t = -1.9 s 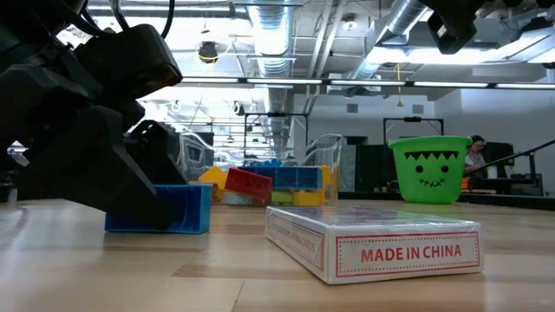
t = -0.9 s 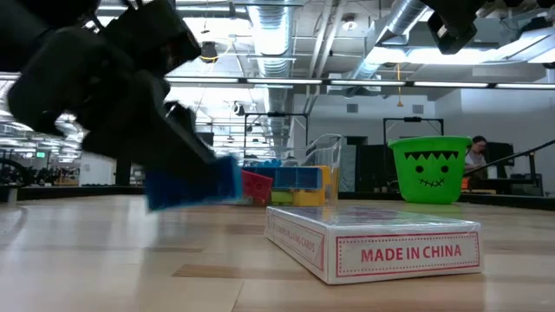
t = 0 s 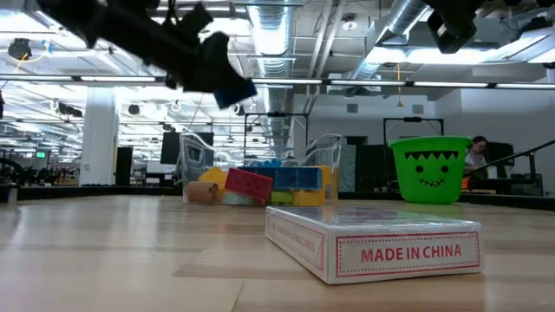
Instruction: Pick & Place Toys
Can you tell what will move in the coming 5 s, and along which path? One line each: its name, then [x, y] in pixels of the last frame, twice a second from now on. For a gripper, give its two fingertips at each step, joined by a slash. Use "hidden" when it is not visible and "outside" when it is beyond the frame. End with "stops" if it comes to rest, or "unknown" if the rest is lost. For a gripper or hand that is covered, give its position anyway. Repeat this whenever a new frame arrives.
blue toy block: [232, 90] [231, 107] [231, 126] [224, 162] [220, 165] stops
robot's left gripper: [231, 91]/[247, 87] [226, 108]/[243, 103] [232, 107]/[247, 99] [231, 107]/[249, 98] [240, 101]/[255, 88] [253, 4]/outside outside outside outside outside outside
robot's right gripper: outside outside outside outside outside outside outside outside/[395, 26] [334, 96]/[426, 135] [252, 122]/[373, 167] [268, 192]/[391, 216]

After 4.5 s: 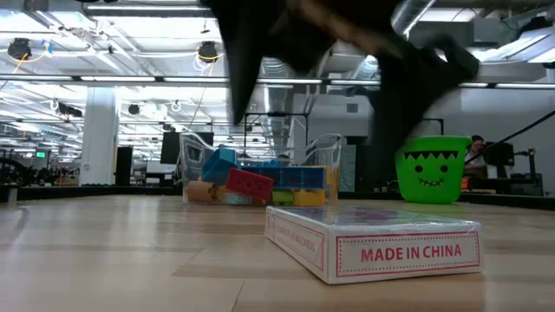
white and red playing card box: [371, 242] [373, 243] [374, 243] [374, 243] [369, 240] [362, 236] [347, 216] [322, 174] [296, 133] [269, 106] [247, 85]
robot's left gripper: outside outside outside outside outside outside outside [145, 35]/outside [197, 80]/outside [217, 80]/outside [218, 86]/[216, 19]
robot's right gripper: [252, 122]/[373, 167] [268, 192]/[391, 216] [298, 157]/[409, 180] [284, 176]/[404, 197] [284, 236]/[406, 241] [301, 242]/[400, 239] [309, 236]/[375, 227] [300, 195]/[349, 186] [272, 122]/[316, 120] [248, 107]/[292, 105] [230, 94]/[276, 94]

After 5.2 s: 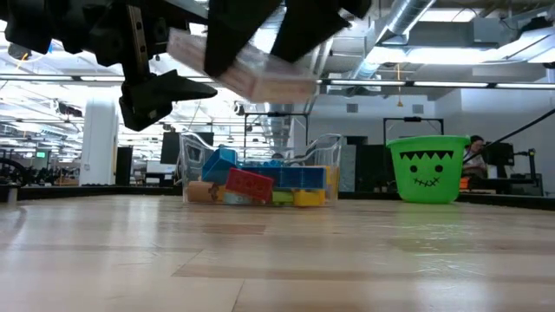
white and red playing card box: [241, 67] [231, 69] [231, 75] [201, 120] [110, 94] [42, 42] hidden hidden hidden hidden hidden
robot's left gripper: [215, 92]/[215, 26] [217, 83]/[216, 28] [216, 69]/[217, 55] [204, 113]/[206, 102] [107, 90]/[105, 81] [46, 38]/[35, 27] outside outside outside outside outside
robot's right gripper: [221, 71]/[267, 76] [210, 70]/[255, 74] [208, 75]/[255, 78] [235, 87]/[284, 86] [281, 82]/[324, 78] [299, 87]/[340, 80] [299, 87]/[340, 80] [294, 84]/[337, 77] [287, 83]/[332, 78] [282, 83]/[328, 78] [281, 82]/[327, 78]

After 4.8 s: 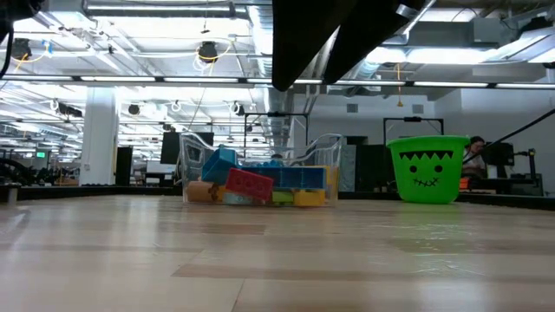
robot's right gripper: [281, 83]/[328, 79] [281, 82]/[327, 78] [278, 81]/[325, 79] [276, 81]/[324, 79] [273, 81]/[321, 79] stops

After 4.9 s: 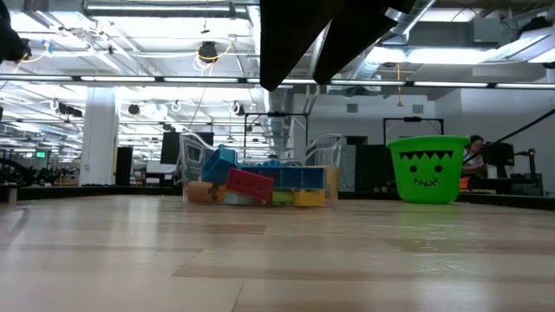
robot's left gripper: outside outside [130, 31]/[130, 31] [178, 81]/[178, 81] [157, 107]/[157, 107] [148, 94]/[147, 94] [139, 70]/[138, 70] [127, 59]/[127, 59] [132, 67]/[132, 67] [137, 69]/[137, 69] [138, 83]/[138, 83]
robot's right gripper: [271, 82]/[318, 79] [273, 83]/[320, 79] [324, 83]/[358, 71] [328, 74]/[362, 65] [315, 79]/[354, 71] [288, 80]/[338, 80] [288, 80]/[338, 80] [287, 80]/[337, 80] [275, 73]/[321, 72] outside/[172, 8] outside

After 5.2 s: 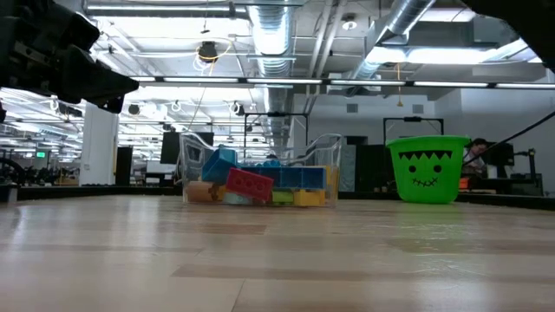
robot's right gripper: outside outside [250, 34]/[252, 65] [373, 61]/[355, 84] [411, 83]/[391, 101] [420, 72]/[401, 90] [453, 69]/[426, 91] [457, 58]/[429, 79] [452, 65]/[427, 79] [443, 72]/[423, 87] [443, 73]/[423, 87]

